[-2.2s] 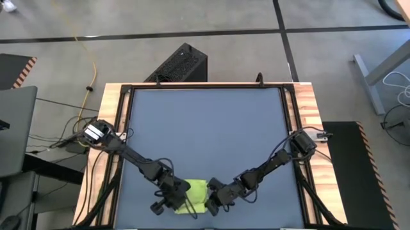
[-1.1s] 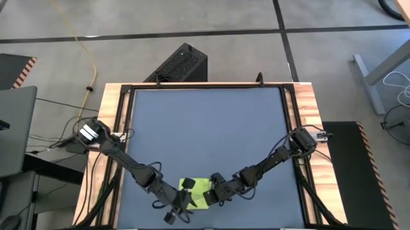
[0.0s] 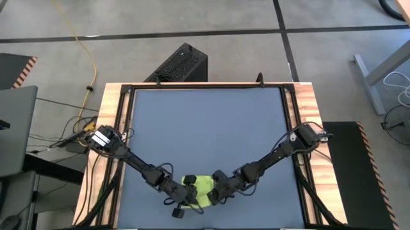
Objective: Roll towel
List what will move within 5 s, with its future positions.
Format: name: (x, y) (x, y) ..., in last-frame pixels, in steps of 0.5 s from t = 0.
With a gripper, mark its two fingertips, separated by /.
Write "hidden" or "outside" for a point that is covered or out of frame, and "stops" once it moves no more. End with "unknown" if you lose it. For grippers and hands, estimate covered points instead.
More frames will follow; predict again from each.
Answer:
lime green towel: (197, 191) (198, 190) (198, 189) (198, 188) (197, 187) (195, 185) (194, 183) (195, 181) stops
robot's left gripper: (198, 203)/(198, 203) (199, 202)/(199, 202) (200, 198)/(200, 198) (202, 195)/(202, 195) (200, 190)/(200, 190) (189, 185)/(189, 185) (187, 185)/(187, 185) (190, 176)/(190, 176) (193, 190)/(191, 195) (194, 181)/(191, 191) (191, 182)/(188, 192)
robot's right gripper: (211, 197)/(215, 194) (217, 209)/(215, 201) (208, 202)/(206, 195) (208, 200)/(207, 192) (206, 195)/(206, 194) (204, 191)/(204, 190) (205, 186)/(205, 186) (206, 181)/(206, 181) stops

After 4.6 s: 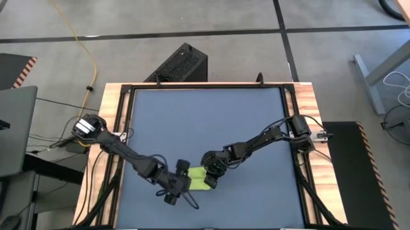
lime green towel: (195, 178) (196, 178) (196, 178) (197, 184) (197, 189) (194, 192) (193, 192) (192, 193) (191, 194) (186, 187) (181, 181)
robot's left gripper: (193, 180)/(189, 190) (191, 181)/(189, 191) (187, 185)/(187, 185) (188, 196)/(188, 196) (187, 196)/(187, 196) (183, 197)/(183, 197) (184, 195)/(184, 195) (184, 194)/(184, 195) (183, 194)/(183, 196) (170, 181)/(170, 184) (174, 175)/(174, 179)
robot's right gripper: (206, 179)/(206, 179) (206, 179)/(206, 179) (206, 180)/(206, 179) (208, 181)/(209, 180) (212, 184)/(212, 183) (217, 181)/(218, 179) (206, 191)/(205, 187) (200, 201)/(200, 199) (200, 196)/(200, 195) (199, 193)/(199, 193) (186, 189)/(186, 189)

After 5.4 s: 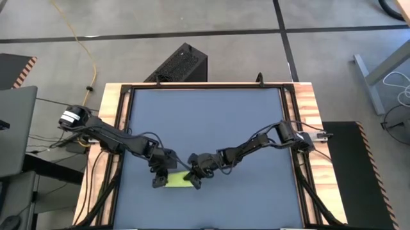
lime green towel: (177, 179) (177, 179) (179, 179) (182, 179) (182, 179) (174, 170) (162, 157) (155, 148) stops
robot's left gripper: (169, 177)/(169, 183) (167, 165)/(167, 171) (181, 170)/(181, 176) (183, 173)/(183, 179) (180, 174)/(181, 178) (173, 169)/(173, 169) (153, 154)/(153, 154) (152, 146)/(154, 147) (145, 147)/(152, 147) (147, 142)/(153, 142) (172, 125)/(175, 128)
robot's right gripper: (185, 180)/(185, 180) (186, 178)/(186, 178) (187, 177)/(187, 177) (189, 177)/(189, 176) (208, 166)/(208, 166) (227, 147)/(227, 146) (229, 145)/(230, 144) (229, 148)/(229, 147) (229, 149)/(229, 148) (230, 151)/(230, 150) (239, 146)/(239, 146)

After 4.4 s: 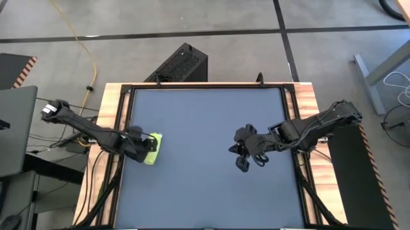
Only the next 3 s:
robot's left gripper: (147, 143)/(153, 143) (163, 126)/(167, 127) (166, 123)/(167, 128) (158, 129)/(158, 131) (158, 137)/(158, 137) (162, 144)/(162, 144) (163, 146)/(163, 146)
robot's right gripper: (229, 150)/(229, 149) (238, 145)/(238, 145) (249, 141)/(249, 140) (254, 131)/(254, 130) (256, 128)/(256, 128) (253, 132)/(253, 132) (253, 132)/(253, 132)

